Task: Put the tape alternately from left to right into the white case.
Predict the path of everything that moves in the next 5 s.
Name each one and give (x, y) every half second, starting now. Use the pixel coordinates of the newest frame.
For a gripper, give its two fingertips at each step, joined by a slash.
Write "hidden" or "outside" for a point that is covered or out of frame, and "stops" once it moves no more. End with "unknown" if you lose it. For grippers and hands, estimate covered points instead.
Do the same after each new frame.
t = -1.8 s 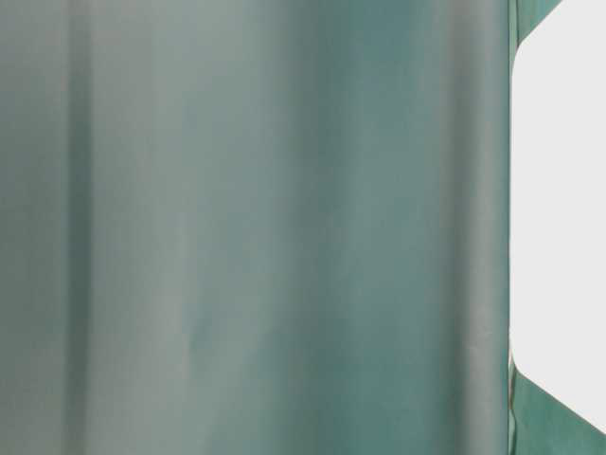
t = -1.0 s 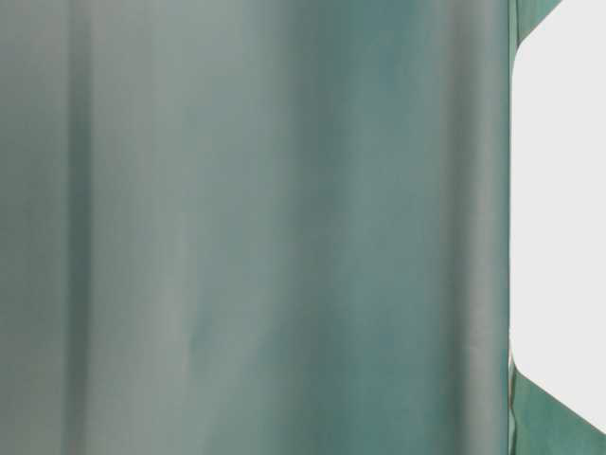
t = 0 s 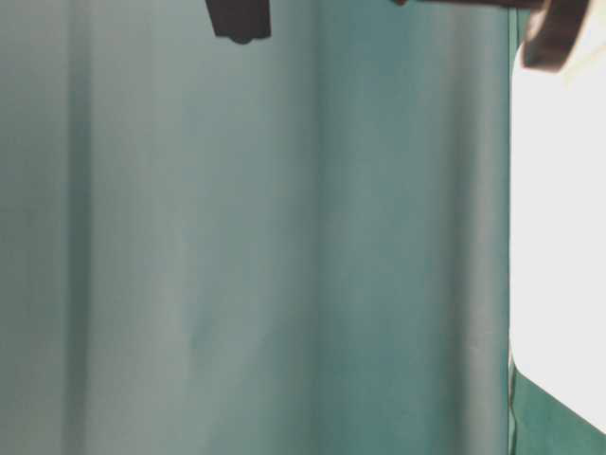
black tape roll: (556, 26) (537, 84) (519, 142) (508, 192) (527, 201) (540, 199) (566, 199) (572, 199) stops
left gripper: (574, 12)/(559, 9) (555, 77)/(540, 72) (536, 141)/(522, 135) (524, 197)/(511, 188) (545, 207)/(531, 200) (560, 205)/(546, 198) (574, 205)/(564, 199) (510, 125)/(531, 119) (460, 51)/(498, 41) (466, 27)/(481, 19) (471, 10)/(477, 7)

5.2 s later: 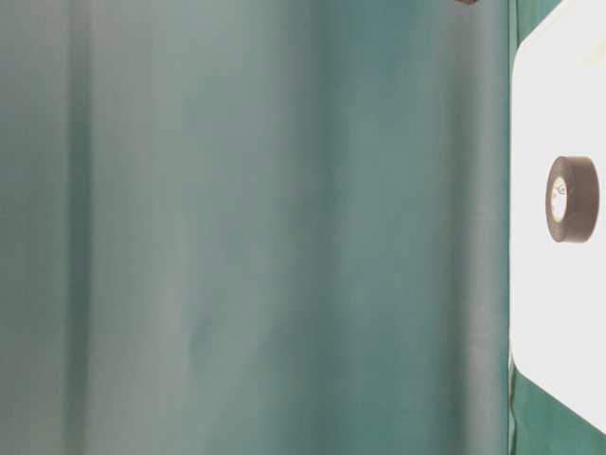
right gripper: outside outside outside outside outside (598, 446)/(598, 453) (604, 437)/(604, 453) (604, 431)/(604, 453) (604, 436)/(604, 453) outside outside

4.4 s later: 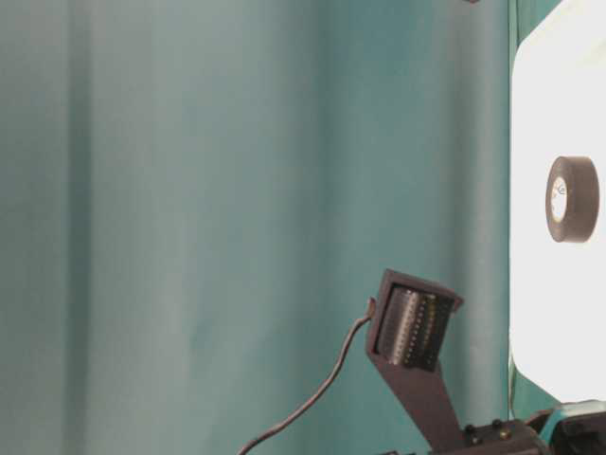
white tape roll: hidden hidden hidden hidden (581, 399) (534, 339) (535, 299) (561, 306) (595, 327) (602, 312) (602, 311)
right gripper: outside outside outside (604, 445)/(604, 448) (583, 390)/(582, 403) (523, 336)/(523, 347) (527, 296)/(527, 306) (562, 303)/(562, 311) (604, 322)/(604, 330) (575, 310)/(582, 318) (501, 325)/(507, 332)

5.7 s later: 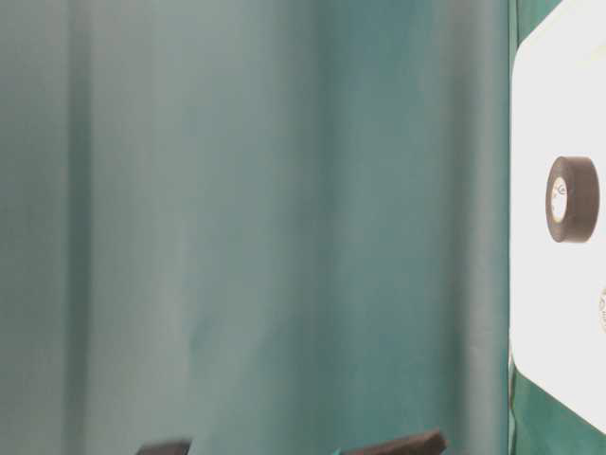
left gripper: outside outside outside outside (561, 84)/(571, 77) (586, 197)/(591, 186) outside outside outside outside outside

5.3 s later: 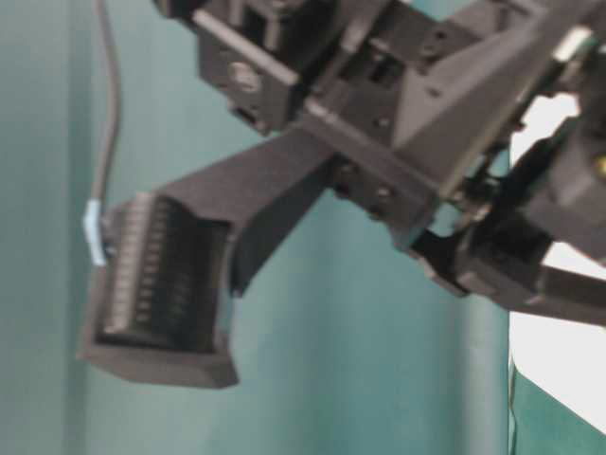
teal tape roll: hidden hidden hidden (567, 207) (576, 103) (591, 85) (600, 91) stops
left gripper: outside outside outside (556, 209)/(556, 201) (568, 106)/(568, 99) (578, 91)/(582, 83) (534, 96)/(540, 87) (490, 61)/(514, 53) outside outside outside

